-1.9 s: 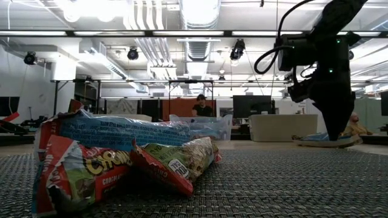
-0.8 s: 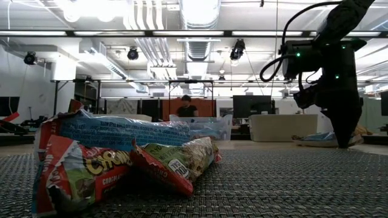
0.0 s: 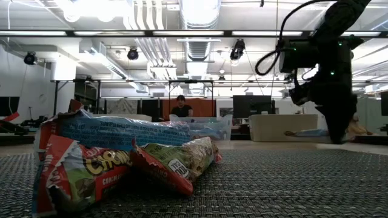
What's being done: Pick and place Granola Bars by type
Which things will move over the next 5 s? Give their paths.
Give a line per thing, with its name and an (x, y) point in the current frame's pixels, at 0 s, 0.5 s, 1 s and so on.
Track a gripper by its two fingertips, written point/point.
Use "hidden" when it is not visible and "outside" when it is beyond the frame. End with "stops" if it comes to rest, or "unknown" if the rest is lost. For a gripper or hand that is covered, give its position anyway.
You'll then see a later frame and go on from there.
blue-wrapped granola bar: (319, 134) (282, 97) (261, 70) (271, 71) (286, 79) (285, 86) hidden hidden hidden hidden hidden
robot's right gripper: (336, 145)/(337, 145) (286, 107)/(288, 108) (261, 72)/(263, 73) (278, 78)/(280, 78) (296, 83)/(297, 83) (295, 94)/(296, 94) (287, 109)/(287, 109) (288, 116)/(288, 116) (288, 117)/(288, 116) (287, 110)/(287, 109) (273, 80)/(273, 80)

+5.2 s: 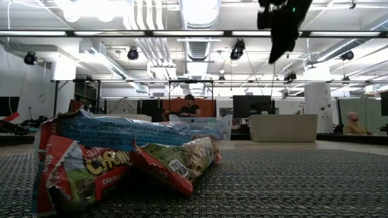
robot's left gripper: outside outside outside outside outside outside outside outside outside (179, 6)/outside (158, 4)/outside
robot's right gripper: (270, 65)/(270, 65) (251, 7)/(251, 7) outside outside outside outside outside outside outside outside outside

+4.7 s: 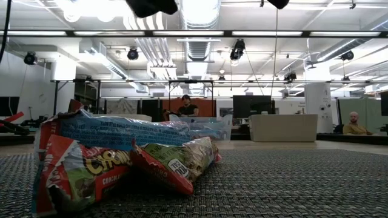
robot's left gripper: (171, 9)/outside outside (148, 22)/outside (137, 64)/(160, 43) (152, 87)/(171, 72) (161, 104)/(179, 91) (167, 121)/(187, 109) (153, 127)/(171, 118) (156, 109)/(173, 101) (158, 114)/(177, 106) (177, 109)/(197, 99)
robot's right gripper: outside outside outside outside (268, 3)/(268, 3) (266, 7)/(266, 7) stops

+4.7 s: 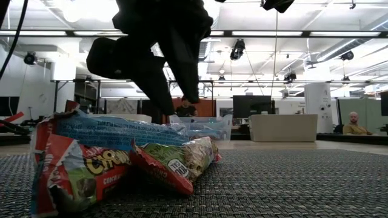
blue granola bar with red ends: (111, 133) (111, 133) (111, 133) (111, 133) (111, 133) (111, 133) (110, 133) (106, 133) (103, 133) (102, 131) (101, 129)
robot's left gripper: (169, 110)/(188, 101) (175, 109)/(195, 98) (168, 111)/(194, 95) (150, 120)/(175, 109) (147, 135)/(172, 125) (156, 133)/(182, 121) (159, 136)/(185, 124) (154, 148)/(181, 136) (156, 145)/(172, 138) (159, 144)/(166, 140) (159, 143)/(167, 139)

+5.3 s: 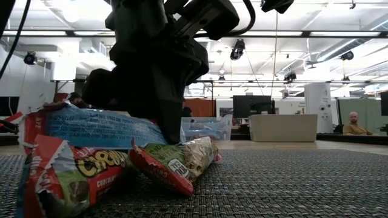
blue granola bar with red ends: (101, 128) (116, 108) (133, 70) (144, 56) (150, 45) (151, 41) (153, 36) (149, 32) (145, 41) (139, 54) (131, 65)
robot's left gripper: (159, 143)/(167, 139) (163, 123)/(170, 119) (168, 88)/(173, 84) (169, 65)/(173, 61) (167, 57)/(171, 53) (167, 52)/(171, 49) (168, 44)/(171, 41) (161, 37)/(163, 34) (156, 43)/(158, 41) (148, 54)/(150, 52) (139, 63)/(141, 62)

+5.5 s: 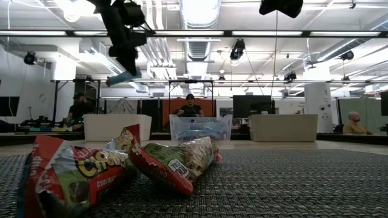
blue granola bar with red ends: (124, 77) (124, 97) (124, 111) hidden hidden hidden hidden hidden hidden hidden hidden
robot's left gripper: (133, 73)/(134, 73) (135, 94)/(135, 95) (134, 110)/(133, 110) (134, 116)/(133, 117) (135, 116)/(133, 117) (136, 117)/(135, 117) (135, 116)/(132, 117) (128, 113)/(127, 113) (132, 100)/(132, 100) (141, 75)/(141, 75) (149, 60)/(149, 60)

